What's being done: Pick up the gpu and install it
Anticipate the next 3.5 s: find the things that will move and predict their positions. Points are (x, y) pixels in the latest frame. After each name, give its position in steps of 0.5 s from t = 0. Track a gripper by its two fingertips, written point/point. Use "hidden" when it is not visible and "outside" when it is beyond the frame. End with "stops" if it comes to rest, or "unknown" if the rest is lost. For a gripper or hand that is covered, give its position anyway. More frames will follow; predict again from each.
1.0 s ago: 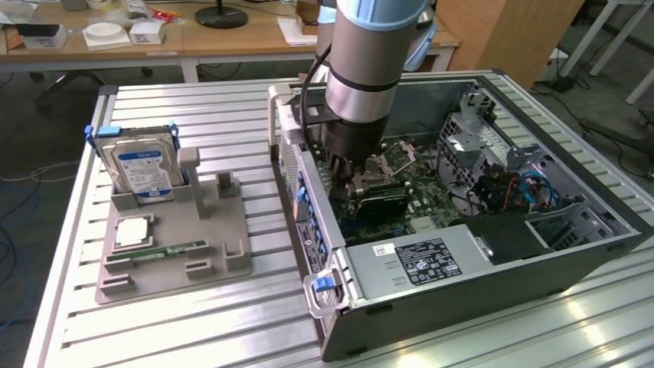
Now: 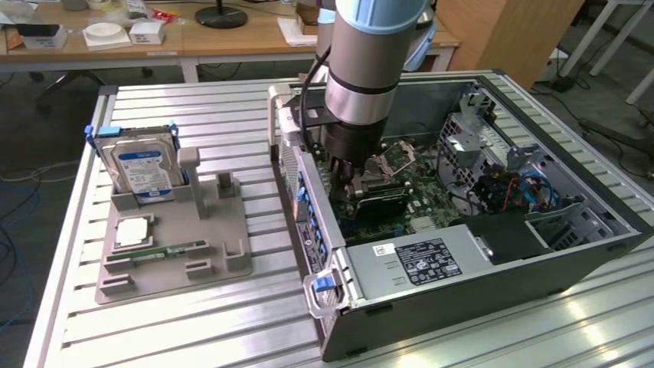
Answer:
robot gripper: (341, 205)/(353, 200) (341, 206)/(353, 201) (341, 206)/(353, 201) (339, 199)/(356, 194) (337, 194)/(356, 189) (336, 190)/(356, 185) (333, 189)/(353, 184) (331, 188)/(352, 183)

